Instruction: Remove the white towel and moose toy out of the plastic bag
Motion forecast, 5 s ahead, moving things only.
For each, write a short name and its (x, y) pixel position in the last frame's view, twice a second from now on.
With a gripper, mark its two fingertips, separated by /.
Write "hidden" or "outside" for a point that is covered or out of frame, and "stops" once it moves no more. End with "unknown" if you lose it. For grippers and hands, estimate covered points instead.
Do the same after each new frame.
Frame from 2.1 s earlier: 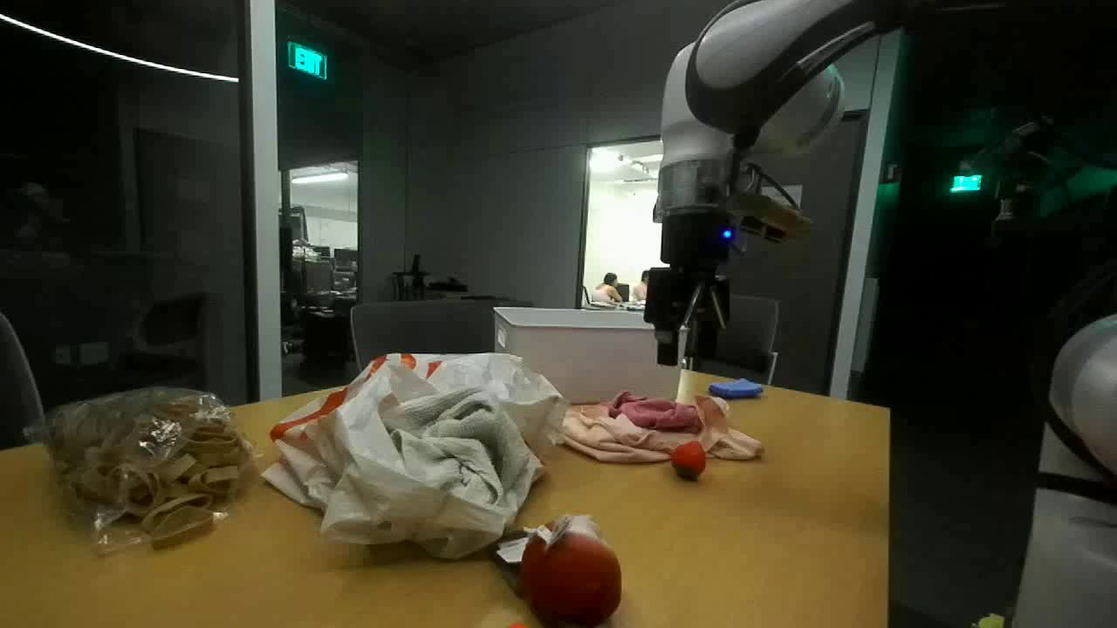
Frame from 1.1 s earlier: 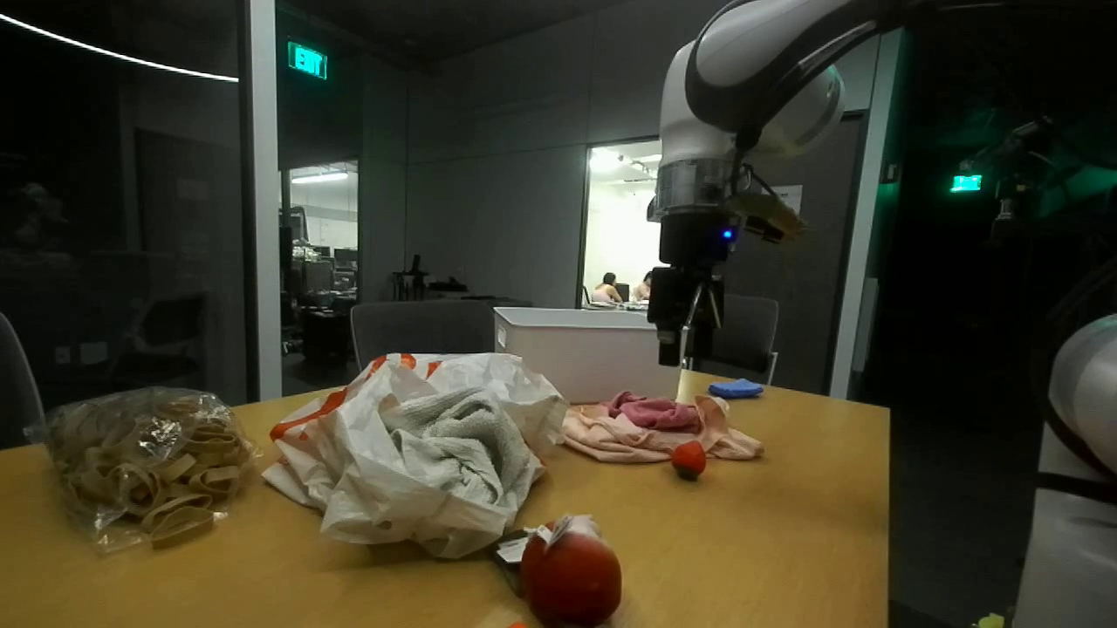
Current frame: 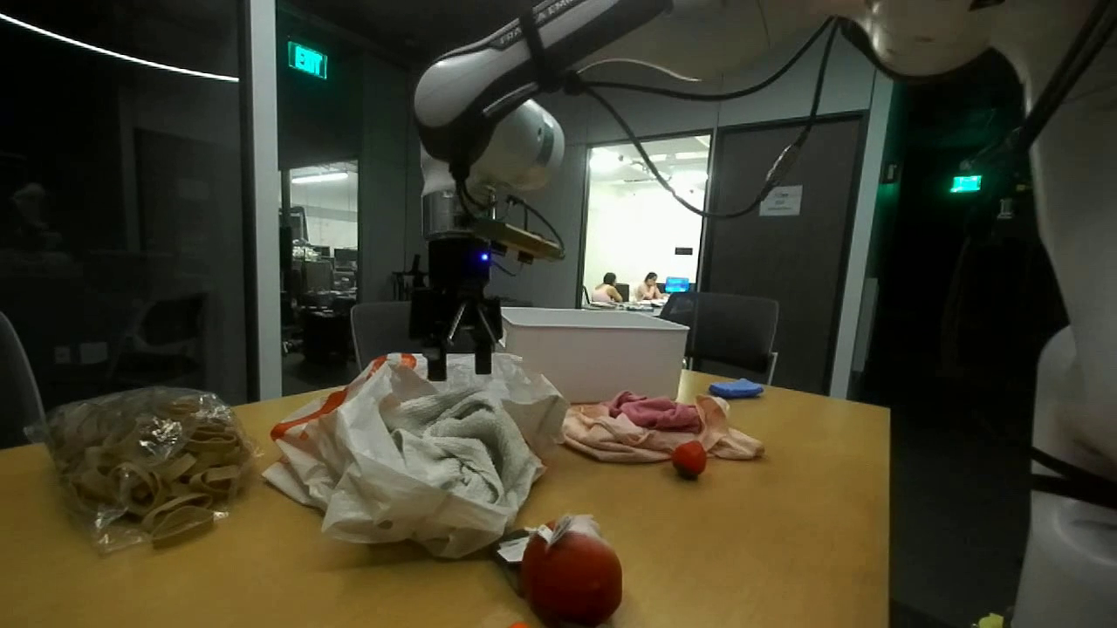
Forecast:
white towel: (457, 447) (460, 447) (462, 448) (464, 439) (463, 412) (537, 333) (627, 253) (644, 280) (661, 307) (643, 342) (656, 386)
gripper: (484, 371)/(443, 379) (489, 388)/(444, 389) (496, 413)/(453, 416) (478, 450)/(454, 454) (467, 403)/(459, 403) (533, 265)/(523, 262) (635, 197)/(626, 198) (690, 200)/(683, 205) (670, 259)/(664, 264) (654, 298)/(638, 309) (610, 249)/(567, 268)

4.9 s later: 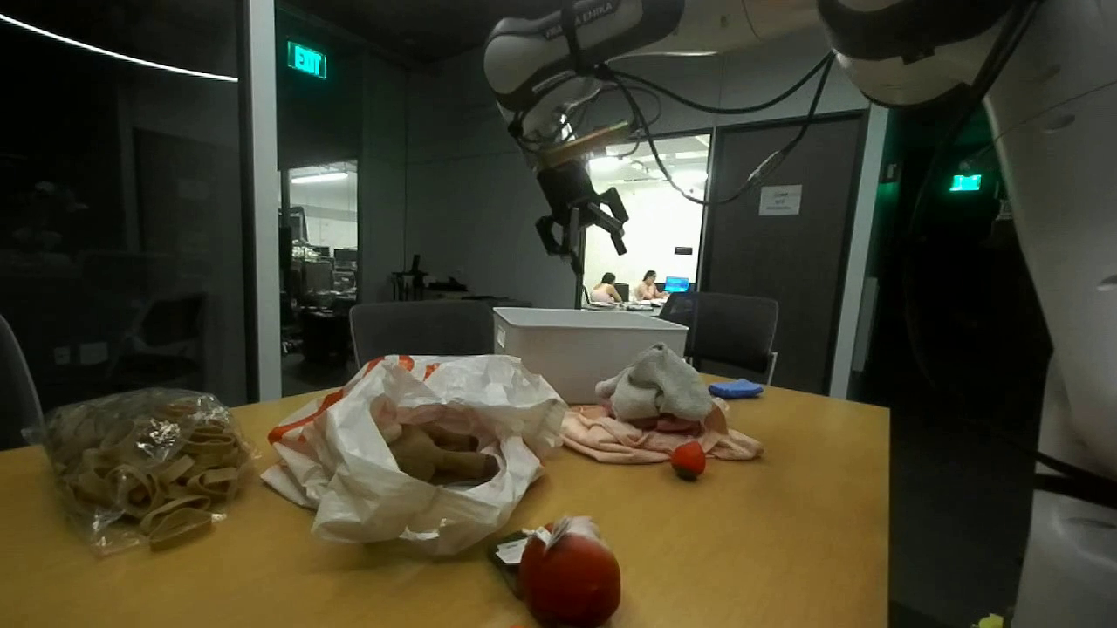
brown moose toy: (431, 452) (431, 452) (431, 452) (431, 452) (431, 452) (433, 449) (436, 445) (448, 434) (452, 425) stops
white and orange plastic bag: (417, 452) (417, 452) (417, 452) (417, 452) (417, 452) (416, 445) (417, 438) (425, 427) (428, 420) stops
gripper: (622, 254)/(584, 273) (517, 272)/(461, 283) (496, 311)/(439, 314) (513, 353)/(454, 356) (512, 409)/(453, 416) (475, 446)/(420, 453) (470, 447)/(434, 452) (473, 437)/(458, 438) (498, 426)/(461, 433) (501, 432)/(469, 440) (497, 434)/(489, 436)

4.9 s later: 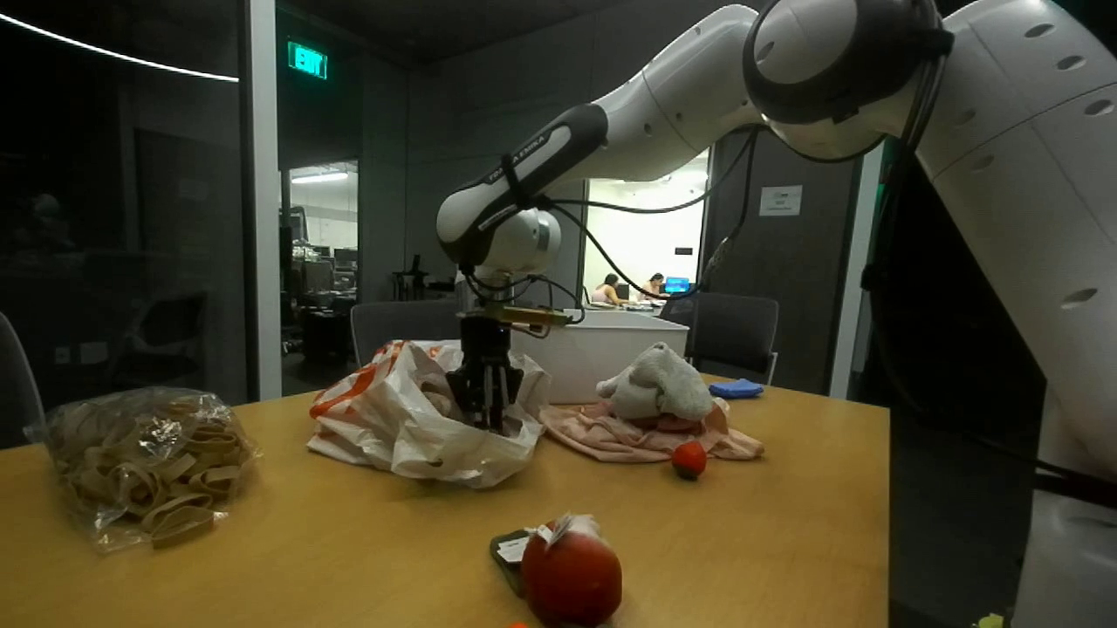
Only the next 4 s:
brown moose toy: (454, 420) (459, 417) (477, 374) (527, 328) (578, 331) (604, 310) (656, 400) (669, 447) (675, 485)
white and orange plastic bag: (429, 413) (433, 412) (434, 407) (462, 421) (466, 431) stops
gripper: (498, 435)/(483, 438) (496, 429)/(490, 429) (511, 360)/(503, 359) (571, 293)/(562, 293) (610, 300)/(601, 303) (644, 258)/(635, 262) (690, 345)/(680, 349) (716, 407)/(695, 414) (756, 330)/(688, 350)

